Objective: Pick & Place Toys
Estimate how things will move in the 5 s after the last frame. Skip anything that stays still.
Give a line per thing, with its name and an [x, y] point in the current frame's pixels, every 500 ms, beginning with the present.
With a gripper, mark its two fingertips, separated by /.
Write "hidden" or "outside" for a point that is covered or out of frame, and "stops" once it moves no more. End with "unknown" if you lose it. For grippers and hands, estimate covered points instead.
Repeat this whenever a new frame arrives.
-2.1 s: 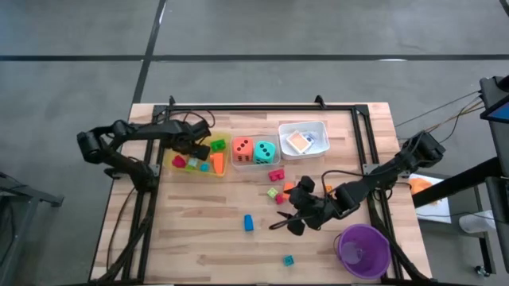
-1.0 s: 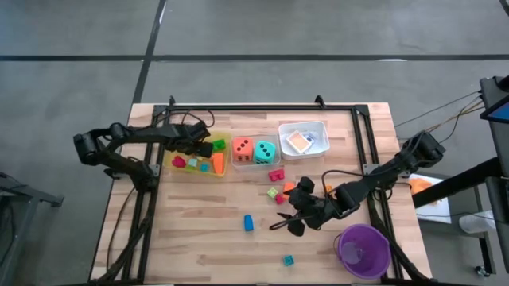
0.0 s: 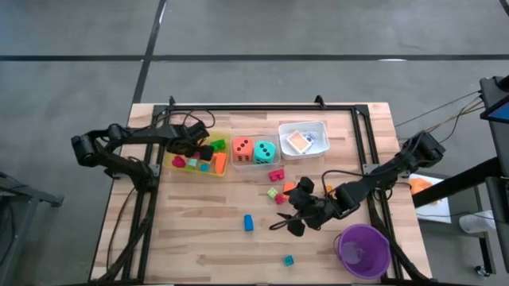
robot's left gripper: [189, 153]/[204, 156] [188, 150]/[203, 155] [190, 146]/[204, 155] [206, 161]/[218, 174] [216, 165]/[226, 181] [220, 167]/[228, 185] [220, 168]/[227, 186] [220, 168]/[227, 186] [220, 168]/[227, 186] [221, 168]/[228, 187] [242, 193]/[243, 212]
robot's right gripper: [277, 213]/[283, 194] [277, 213]/[283, 194] [277, 213]/[283, 194] [289, 200]/[301, 186] [309, 196]/[325, 189] [320, 199]/[338, 194] [319, 196]/[337, 192] [317, 198]/[334, 193] [317, 198]/[327, 195] [318, 199]/[323, 196] [297, 198]/[301, 193]

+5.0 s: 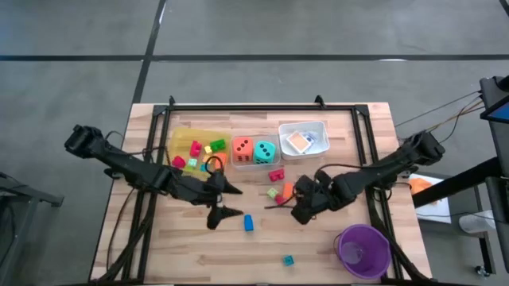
yellow-orange toy brick: hidden [270, 192] [259, 194] [249, 194] [248, 193] [247, 192] [247, 192] [235, 174] hidden hidden hidden
robot's left gripper: [242, 193]/[243, 212] [244, 198]/[246, 208] [247, 196]/[252, 204] [248, 193]/[253, 199] [251, 193]/[254, 197] [252, 194]/[254, 197] [252, 195]/[253, 197] [241, 182]/[243, 184] [213, 151]/[217, 152] [206, 149]/[210, 151] [197, 142]/[201, 143]
robot's right gripper: [297, 198]/[301, 193] [273, 192]/[276, 185] [254, 201]/[254, 194] [250, 200]/[250, 193] [247, 198]/[248, 191] [246, 199]/[247, 190] [246, 209]/[248, 189] [251, 200]/[259, 181] [273, 193]/[284, 177] [285, 198]/[298, 185] [282, 196]/[291, 181]

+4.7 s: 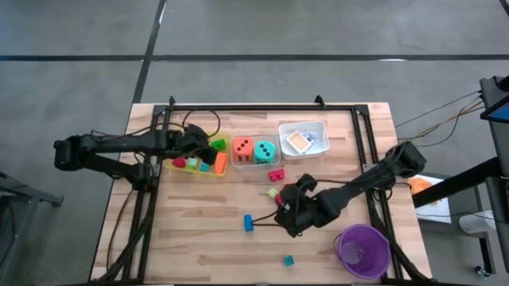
robot's left gripper: [203, 146]/[207, 148] [189, 143]/[193, 143] [180, 144]/[184, 145] [177, 142]/[181, 143] [180, 141]/[185, 142] [181, 144]/[186, 145] [180, 149]/[185, 151] [181, 149]/[186, 151] [179, 147]/[190, 152] [181, 142]/[194, 149] [181, 139]/[194, 146]
robot's right gripper: [277, 202]/[288, 187] [283, 190]/[292, 175] [280, 196]/[288, 180] stops

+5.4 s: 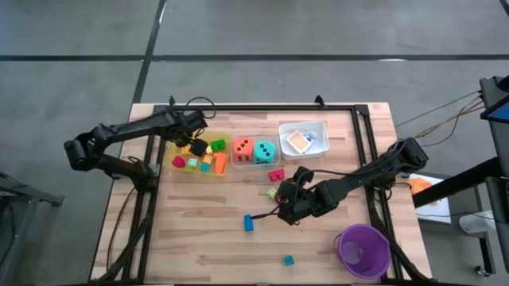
robot's left gripper: [181, 140]/[194, 147] [193, 148]/[205, 157] [216, 162]/[226, 174] stops
robot's right gripper: [279, 197]/[286, 181] [279, 199]/[289, 184] [288, 191]/[303, 184] [281, 187]/[297, 183] [283, 187]/[298, 182] [285, 188]/[297, 184] [287, 189]/[294, 186] [285, 192]/[298, 187] [290, 193]/[306, 187] stops

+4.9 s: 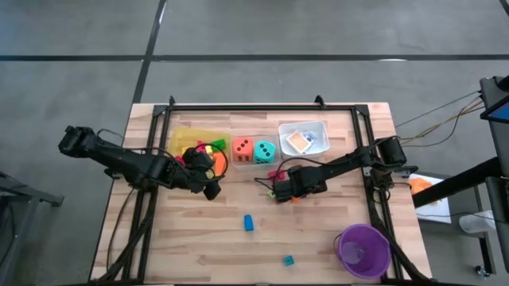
orange toy block: [295, 195] [296, 195] hidden hidden [256, 178] [254, 178] [254, 177] [244, 168] [232, 158] hidden hidden
robot's left gripper: [215, 162]/[224, 175] [215, 162]/[224, 175] [221, 164]/[229, 177] [241, 180]/[244, 189] [252, 182]/[256, 190] [256, 178]/[261, 186] [258, 180]/[261, 185] [258, 182]/[260, 185] [244, 171]/[247, 175] [204, 148]/[209, 151] [192, 147]/[197, 149]
robot's right gripper: [291, 193]/[307, 189] [292, 193]/[303, 190] [277, 195]/[286, 187] [260, 192]/[264, 177] [255, 187]/[259, 172] [251, 187]/[255, 172] [250, 187]/[254, 172] [248, 194]/[254, 171] [253, 187]/[264, 165] [265, 198]/[279, 180] [275, 200]/[289, 185]

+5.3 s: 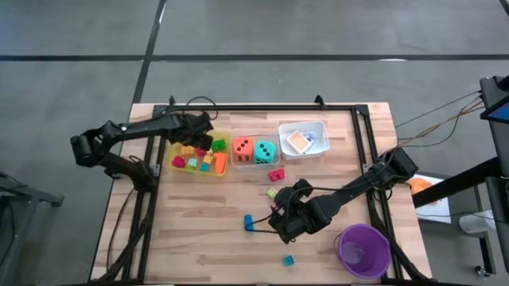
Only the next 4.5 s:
robot's left gripper: [189, 139]/[194, 141] [191, 139]/[197, 141] [187, 141]/[194, 144] [186, 143]/[193, 146] [186, 143]/[195, 147] [184, 143]/[198, 148] [180, 144]/[194, 151] [178, 143]/[192, 152] [209, 171]/[217, 185] [217, 178]/[224, 192]
robot's right gripper: [272, 205]/[285, 188] [272, 209]/[284, 192] [272, 210]/[284, 192] [272, 210]/[284, 192] [272, 210]/[284, 192] [273, 211]/[284, 193] [273, 211]/[284, 193] [273, 214]/[286, 197] [285, 238]/[292, 218] [287, 266]/[284, 242]

